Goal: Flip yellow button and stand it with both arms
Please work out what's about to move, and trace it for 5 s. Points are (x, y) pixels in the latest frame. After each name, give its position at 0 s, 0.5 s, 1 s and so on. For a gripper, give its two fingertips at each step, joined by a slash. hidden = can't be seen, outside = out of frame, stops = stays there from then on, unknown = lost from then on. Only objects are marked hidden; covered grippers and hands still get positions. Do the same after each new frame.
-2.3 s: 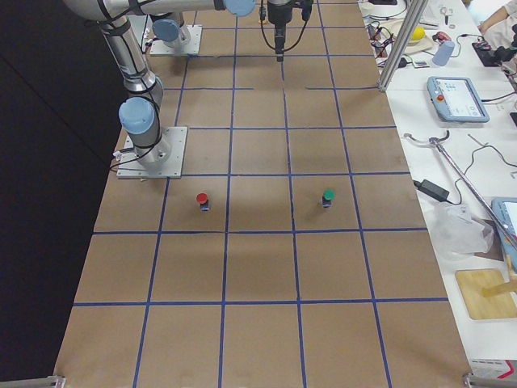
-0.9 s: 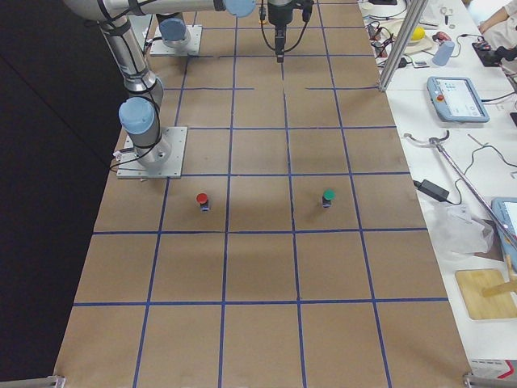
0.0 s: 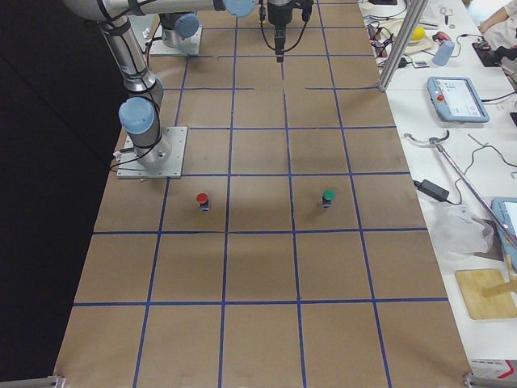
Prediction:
robot's left gripper: outside/(260, 4) (253, 6)/(256, 14) (255, 9)/(258, 17) (257, 8)/(260, 16) (257, 10)/(259, 16) (259, 10)/(260, 13) (263, 6)/(264, 8) (274, 8)/(278, 6) (280, 4)/outside outside outside
robot's right gripper: (282, 46)/(280, 62) (281, 46)/(280, 62) (281, 46)/(280, 62) (281, 46)/(280, 62) (281, 46)/(280, 62) (281, 46)/(279, 61) (282, 45)/(280, 61) (284, 29)/(278, 51) (286, 11)/(273, 33) outside/(276, 7) outside/(276, 9)

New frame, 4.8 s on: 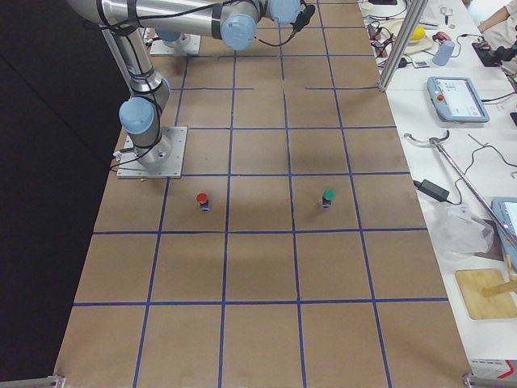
yellow push button: hidden hidden hidden hidden hidden hidden hidden hidden (275, 75) (275, 112) (275, 150)
robot's left gripper: outside outside outside outside outside outside outside outside outside/(272, 1) outside outside
robot's right gripper: outside/(276, 7) outside/(274, 8) outside outside outside outside outside (298, 9)/(293, 20) (283, 63)/(284, 73) (272, 109)/(277, 117) (278, 145)/(286, 150)

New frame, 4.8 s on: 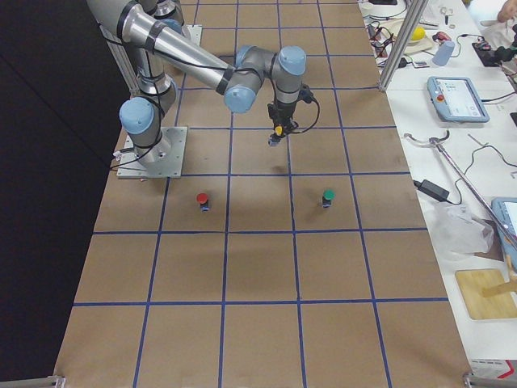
yellow push button: (275, 137) (275, 169) (271, 187) (264, 193) stops
robot's right gripper: (276, 130)/(282, 137) (275, 166)/(285, 169) (265, 184)/(276, 184) (259, 189)/(270, 188) (260, 191)/(271, 190) (258, 191)/(278, 190) (266, 184)/(291, 183) (281, 153)/(307, 157) (286, 99)/(311, 108) (274, 56)/(294, 71) (267, 36)/(279, 52)

